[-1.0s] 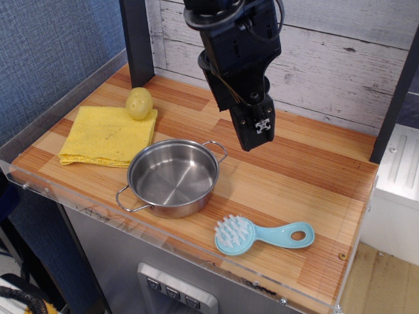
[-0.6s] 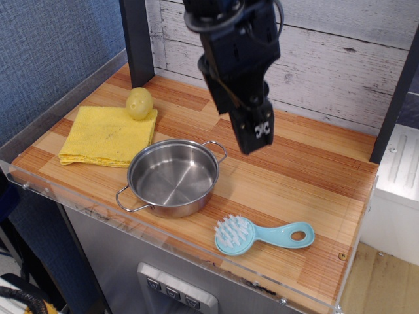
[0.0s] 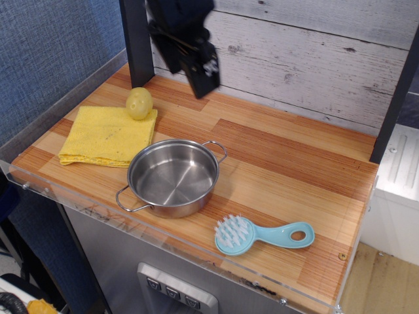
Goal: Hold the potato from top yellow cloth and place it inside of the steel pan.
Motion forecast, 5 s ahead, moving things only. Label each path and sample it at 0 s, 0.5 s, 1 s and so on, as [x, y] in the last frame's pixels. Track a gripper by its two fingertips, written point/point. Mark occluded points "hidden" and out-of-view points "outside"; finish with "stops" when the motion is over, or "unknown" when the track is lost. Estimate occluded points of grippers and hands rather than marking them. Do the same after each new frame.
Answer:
yellow potato: [139, 103] [139, 103] [139, 103] [139, 103] [139, 103] [135, 104] [131, 102] [133, 97] [141, 78] [164, 115] [175, 144]
black robot gripper: [174, 73]/[200, 97] [146, 93]/[186, 105] [138, 95]/[180, 101] [124, 97]/[166, 100] [111, 105]/[153, 106] [108, 113]/[147, 114] [114, 115]/[145, 117] [117, 109]/[144, 113] [124, 88]/[152, 96] [147, 123]/[172, 136] [157, 150]/[181, 166]

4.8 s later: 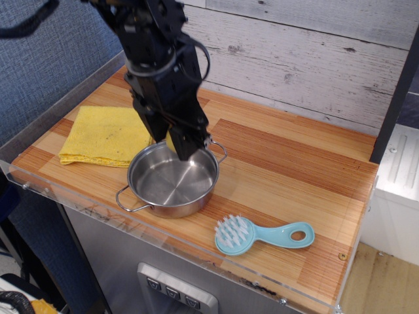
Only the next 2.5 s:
yellow potato: [177, 137] [171, 154] [164, 170] [166, 178] [166, 182] [171, 180]
black robot gripper: [160, 144]/[185, 160] [152, 159]/[175, 177] [143, 175]/[166, 194] [145, 182]/[167, 202] [141, 179]/[174, 204] [145, 165]/[176, 193]

